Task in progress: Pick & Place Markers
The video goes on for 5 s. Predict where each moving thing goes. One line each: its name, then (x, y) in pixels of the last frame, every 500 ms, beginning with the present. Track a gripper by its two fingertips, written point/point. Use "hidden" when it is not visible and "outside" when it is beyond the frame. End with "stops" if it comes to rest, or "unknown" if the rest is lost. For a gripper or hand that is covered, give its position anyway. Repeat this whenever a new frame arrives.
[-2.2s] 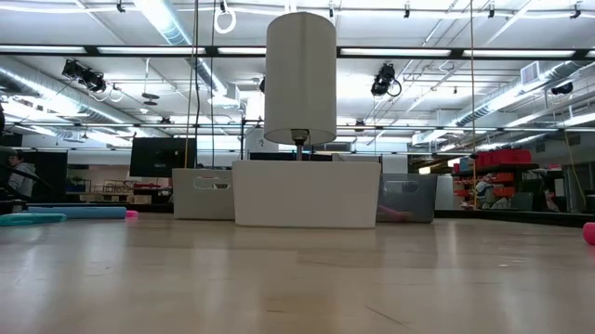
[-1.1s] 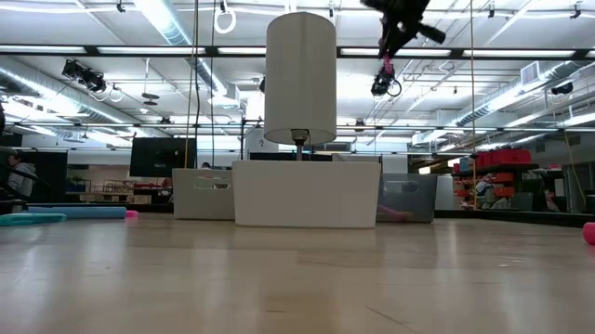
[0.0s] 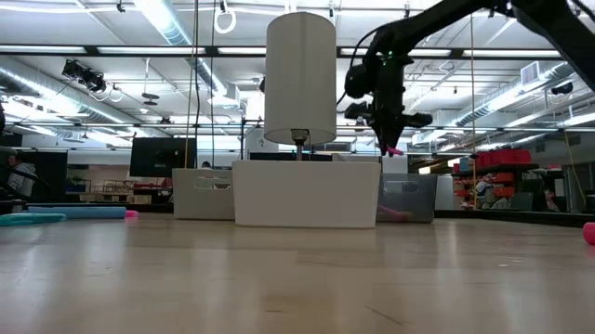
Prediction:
small pink clip: (394, 151) (398, 179) (398, 199) (397, 206) (398, 209) stops
robot's right gripper: (385, 156)/(386, 156) (393, 184)/(395, 184) (394, 207)/(396, 207) (390, 212)/(400, 212) (382, 191)/(401, 193) (381, 154)/(396, 156) (364, 92)/(379, 98) outside outside outside outside

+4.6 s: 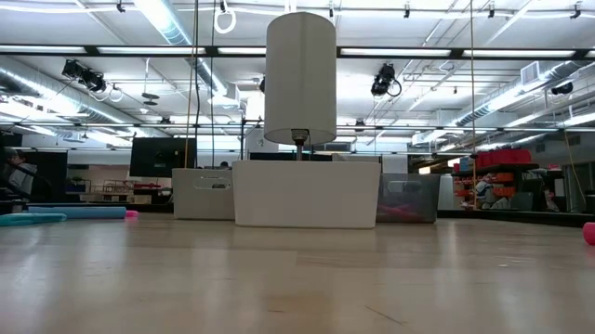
robot's left gripper: outside outside outside outside outside outside outside outside (170, 116)/(175, 115) (226, 28)/(230, 26) outside

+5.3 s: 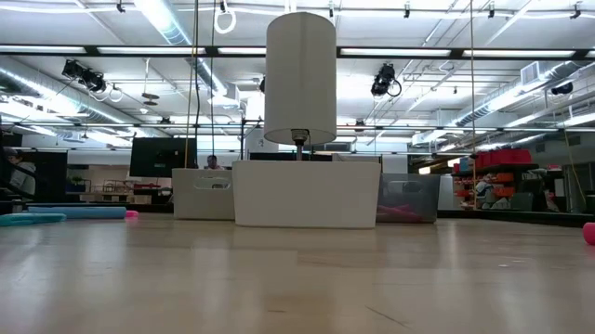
yellow clip: hidden hidden hidden hidden hidden hidden hidden hidden (389, 77) (394, 128) (403, 169)
robot's right gripper: outside outside outside outside outside outside outside (380, 36)/(381, 36) (389, 92)/(390, 93) (392, 143)/(393, 143) (397, 175)/(398, 176)

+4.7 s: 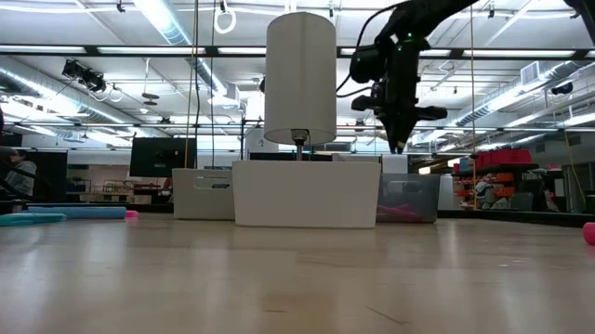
yellow clip: (397, 144) (407, 186) hidden hidden hidden hidden hidden hidden hidden hidden hidden
robot's right gripper: (394, 153)/(395, 153) (401, 194)/(403, 194) (411, 213)/(412, 213) (382, 196)/(395, 199) (366, 176)/(383, 181) (365, 143)/(379, 146) (351, 75)/(364, 81) outside/(359, 11) outside outside outside

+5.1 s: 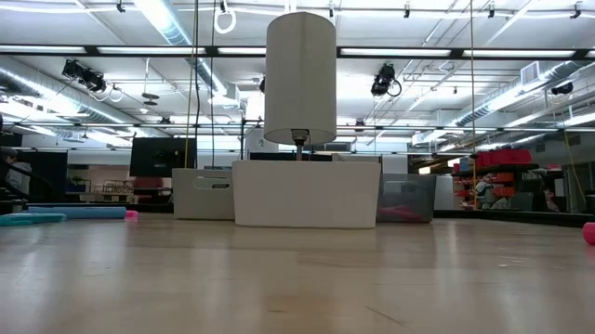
pink marker: (591, 233) (591, 233) (591, 233) (591, 233) (591, 233) (591, 230) (590, 213) (590, 197) (566, 163) (471, 97) (382, 28)
robot's right gripper: outside outside outside outside outside outside outside outside outside (459, 102)/(462, 105) (364, 10)/(367, 16)

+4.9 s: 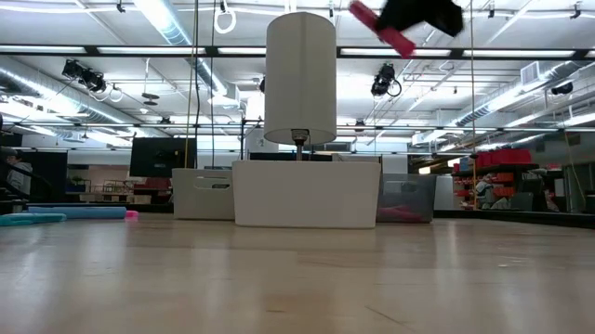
pink marker: (382, 28) hidden hidden hidden hidden hidden hidden hidden hidden hidden (190, 17)
robot's left gripper: outside outside outside outside outside outside outside outside outside outside (195, 23)/(202, 18)
robot's right gripper: (379, 34)/(381, 38) outside outside outside outside outside outside outside outside outside outside

